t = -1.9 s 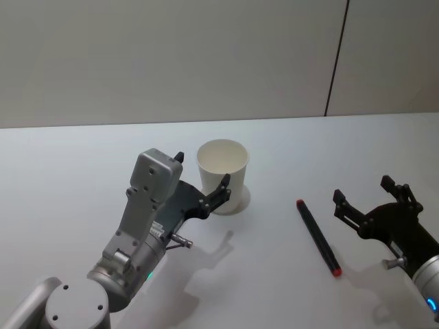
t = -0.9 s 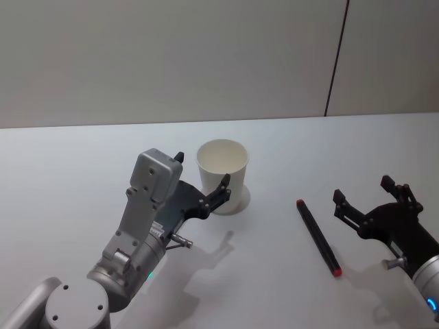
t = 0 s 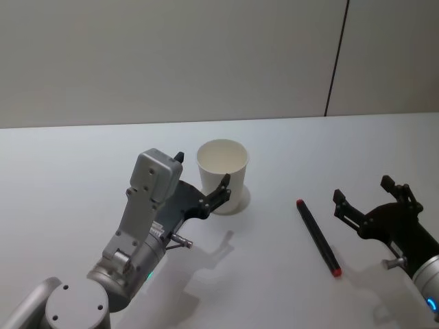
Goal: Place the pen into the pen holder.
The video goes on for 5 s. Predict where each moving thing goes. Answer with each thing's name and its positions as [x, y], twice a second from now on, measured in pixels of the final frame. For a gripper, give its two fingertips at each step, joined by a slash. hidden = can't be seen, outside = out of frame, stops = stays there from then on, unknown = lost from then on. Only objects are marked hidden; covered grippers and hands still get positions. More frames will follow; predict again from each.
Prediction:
black marker with red ends: [319, 238] [319, 238] [319, 238] [319, 238] [319, 238] [319, 238] [319, 238] [317, 238] [316, 238] [315, 227] [310, 203]
right gripper: [338, 191]/[385, 177] [336, 191]/[384, 176] [330, 189]/[377, 178] [323, 186]/[368, 179] [305, 186]/[348, 182] [289, 195]/[332, 191] [284, 207]/[324, 203] [295, 216]/[319, 213] [303, 221]/[317, 218] [303, 209]/[316, 206] [297, 184]/[310, 181]

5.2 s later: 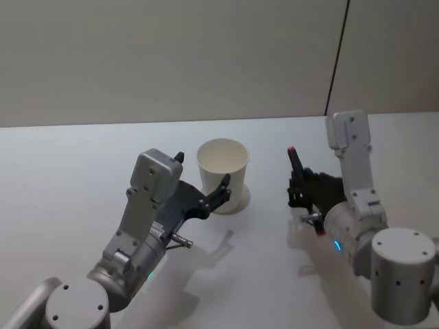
black marker with red ends: [306, 192] [289, 164] [271, 140] [262, 117] [256, 99] [234, 108] [212, 117] [198, 121] [198, 119] [198, 118] [206, 130]
right gripper: [294, 173]/[306, 169] [277, 147]/[289, 143] [258, 129]/[269, 120] [249, 108]/[260, 97] [242, 91]/[253, 79] [220, 100]/[230, 88] [197, 110]/[207, 97] [183, 114]/[193, 102] [184, 112]/[193, 100] [184, 110]/[193, 98] [183, 110]/[196, 95]

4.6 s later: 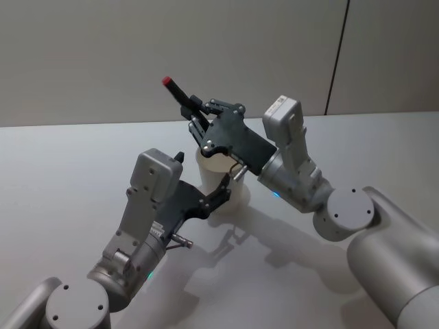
black marker with red ends: [198, 117] [208, 134] [215, 148] [216, 156] [217, 164] stops
left gripper: [181, 154]/[228, 175] [181, 154]/[228, 175] [181, 154]/[228, 175] [181, 154]/[228, 175] [181, 154]/[228, 175] [181, 154]/[228, 175] [181, 154]/[228, 175] [181, 154]/[228, 175] [167, 156]/[214, 176] [153, 159]/[201, 176] [140, 169]/[188, 183]
right gripper: [184, 110]/[193, 97] [183, 110]/[197, 95] [183, 110]/[202, 91] [187, 109]/[215, 84] [191, 108]/[229, 76] [222, 118]/[265, 90] [259, 130]/[307, 108] [296, 142]/[349, 127] [300, 146]/[353, 132] [304, 151]/[358, 138] [306, 153]/[360, 140]

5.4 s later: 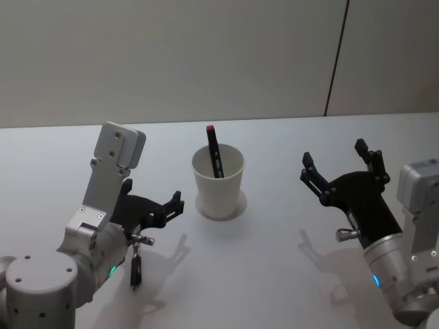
black and silver ballpoint pen: [136, 252] [136, 252] [136, 252] [136, 252] [136, 252] [136, 251] [135, 251] [134, 249] [134, 240] [135, 236] [140, 229]
left gripper: [129, 180]/[178, 192] [126, 201]/[176, 211] [121, 221]/[170, 229] [114, 235]/[162, 242] [112, 244]/[157, 250] [117, 246]/[150, 251] [123, 249]/[142, 252] [127, 249]/[136, 251] [126, 241]/[136, 243] [127, 237]/[138, 239] [131, 231]/[142, 233]

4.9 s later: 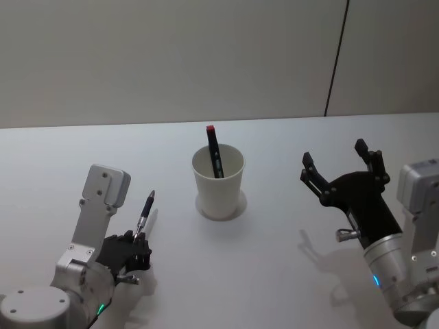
black and silver ballpoint pen: [139, 230] [141, 225] [142, 214] [142, 203] [142, 193] [145, 179] [149, 166] [166, 162] [187, 160] [211, 166] [224, 174]
left gripper: [130, 232]/[142, 234] [132, 228]/[144, 230] [133, 217]/[144, 219] [133, 207]/[145, 209] [134, 196]/[145, 199] [136, 185]/[147, 187] [139, 173]/[149, 176] [155, 169]/[165, 173] [174, 168]/[184, 173] [195, 176]/[203, 185] [209, 182]/[216, 194]

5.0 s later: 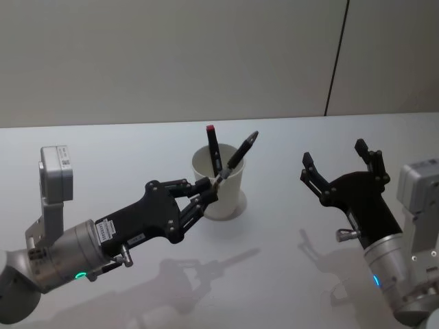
right gripper: [306, 153]/[360, 141] [306, 153]/[359, 140] [291, 158]/[341, 141] [266, 170]/[311, 146] [245, 184]/[283, 153] [236, 184]/[266, 152] [236, 175]/[258, 145] [232, 168]/[252, 143] [222, 162]/[236, 144] [219, 160]/[228, 150] [217, 160]/[225, 152]

